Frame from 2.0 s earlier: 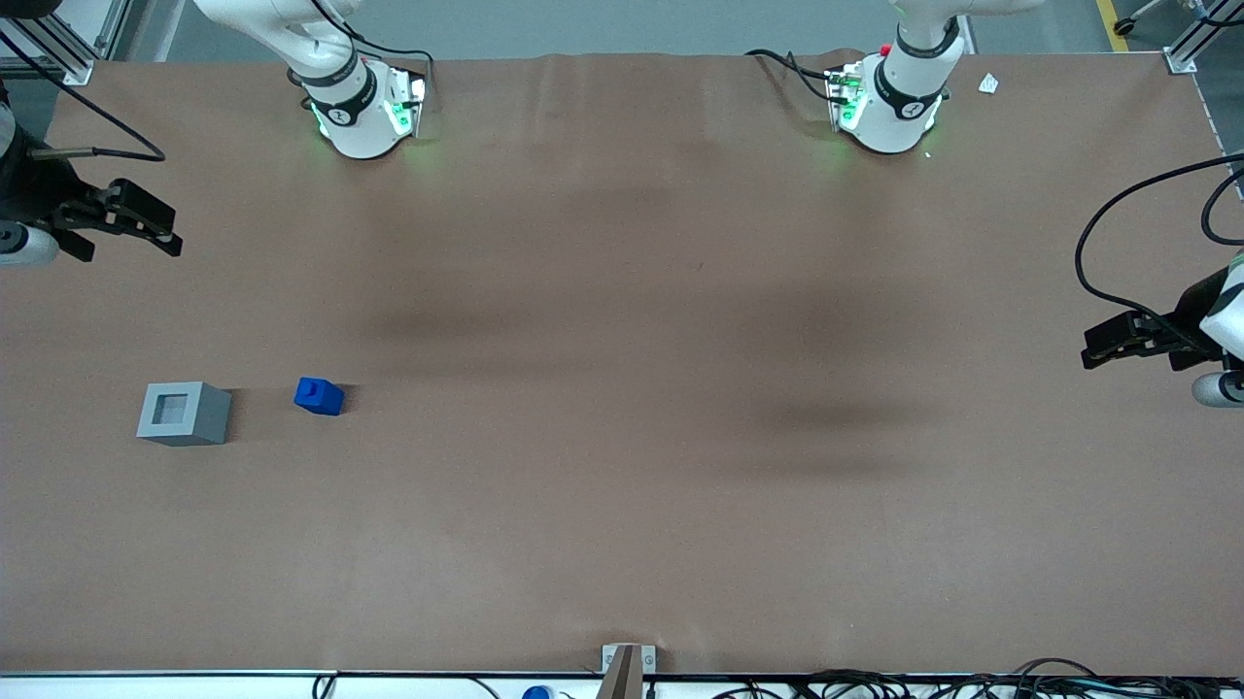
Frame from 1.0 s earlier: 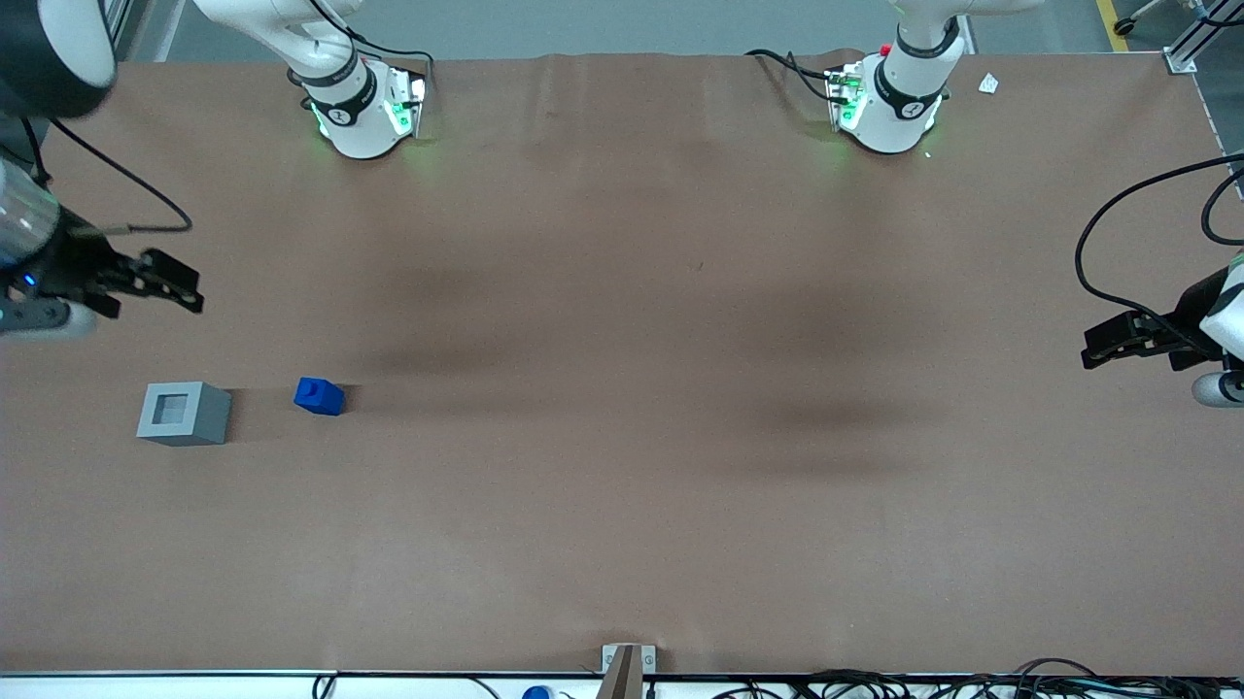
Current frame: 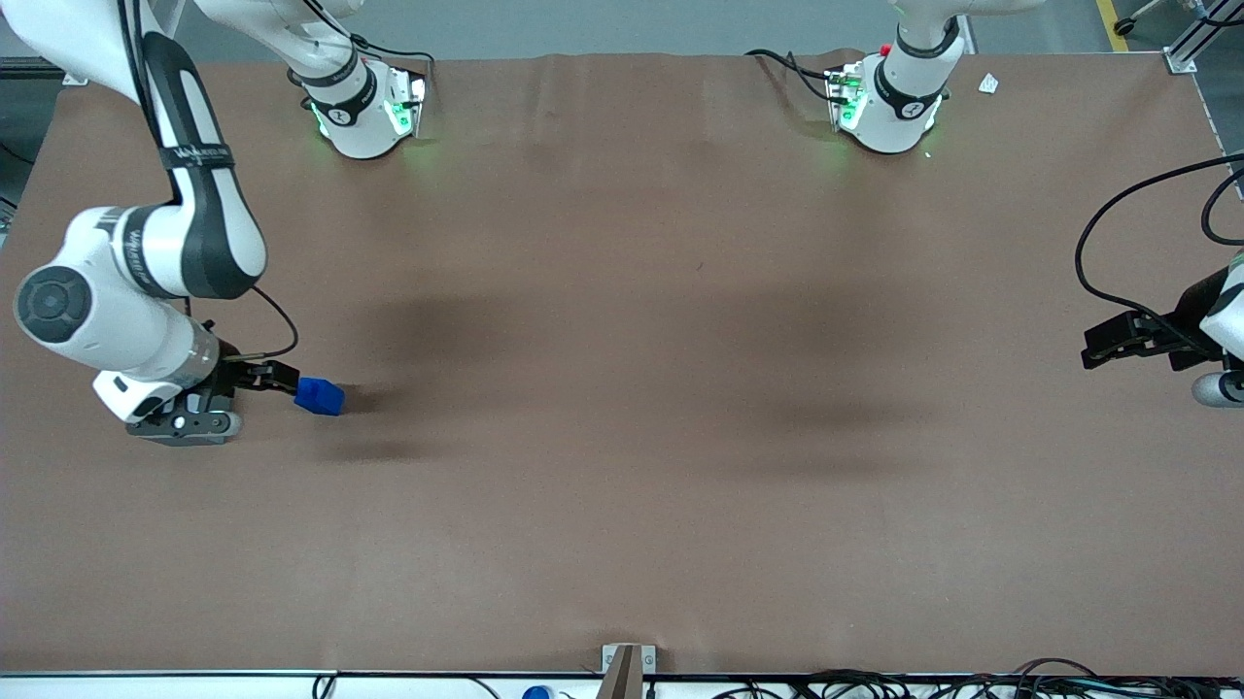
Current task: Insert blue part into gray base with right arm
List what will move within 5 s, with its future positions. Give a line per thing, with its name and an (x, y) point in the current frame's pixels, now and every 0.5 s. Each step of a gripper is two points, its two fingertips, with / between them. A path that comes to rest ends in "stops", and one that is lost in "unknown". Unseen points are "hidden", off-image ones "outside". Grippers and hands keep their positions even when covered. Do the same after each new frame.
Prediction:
blue part: (319, 396) (319, 396) (319, 396) (319, 396) (316, 396) (257, 395) (198, 395) (145, 395) (133, 399) (142, 402) (151, 404)
gripper: (233, 391)/(292, 389) (261, 392)/(314, 391) (279, 392)/(325, 391) (289, 390)/(327, 391) (299, 390)/(326, 390) (269, 390)/(298, 391) (167, 394)/(198, 394) (117, 384)/(148, 384) (103, 393)/(135, 392) (117, 396)/(148, 395) (123, 396)/(153, 395)

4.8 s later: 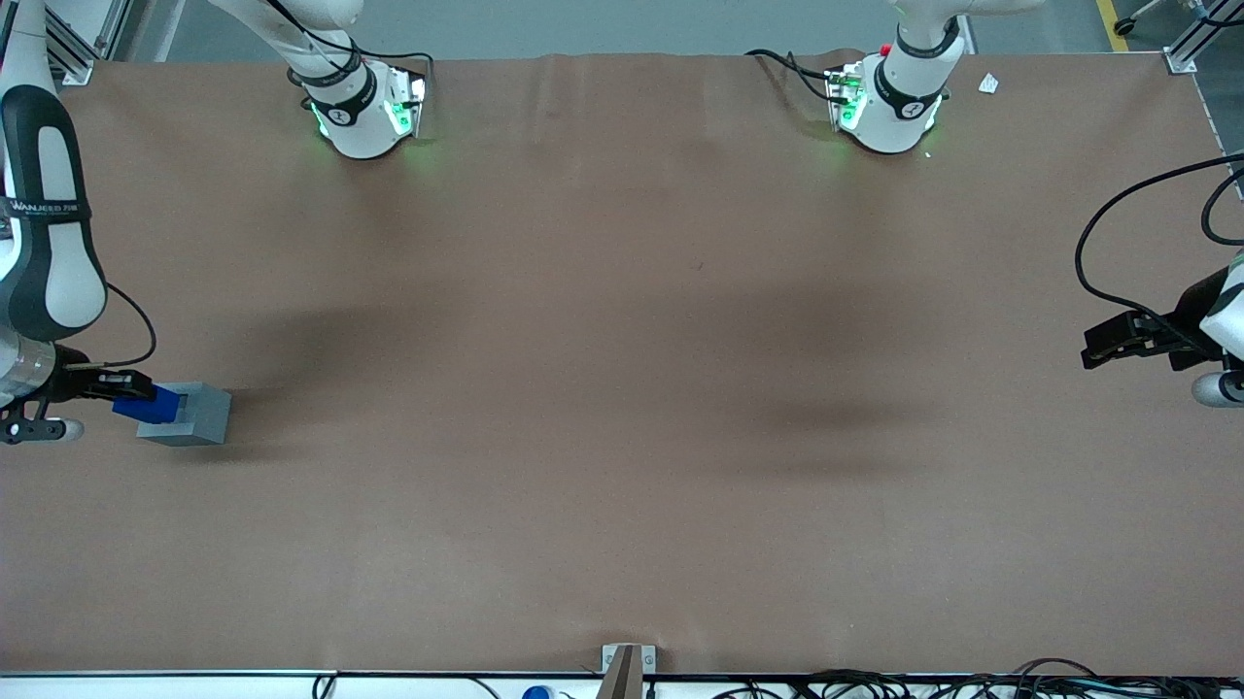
gripper: (121, 396)/(152, 395) (130, 397)/(160, 396) (131, 397)/(161, 396) (132, 399)/(168, 397) (103, 403)/(160, 401) (69, 400)/(131, 395) (65, 377)/(130, 373) (67, 348)/(133, 344) (78, 325)/(145, 323) (110, 282)/(183, 279) (110, 266)/(187, 263)

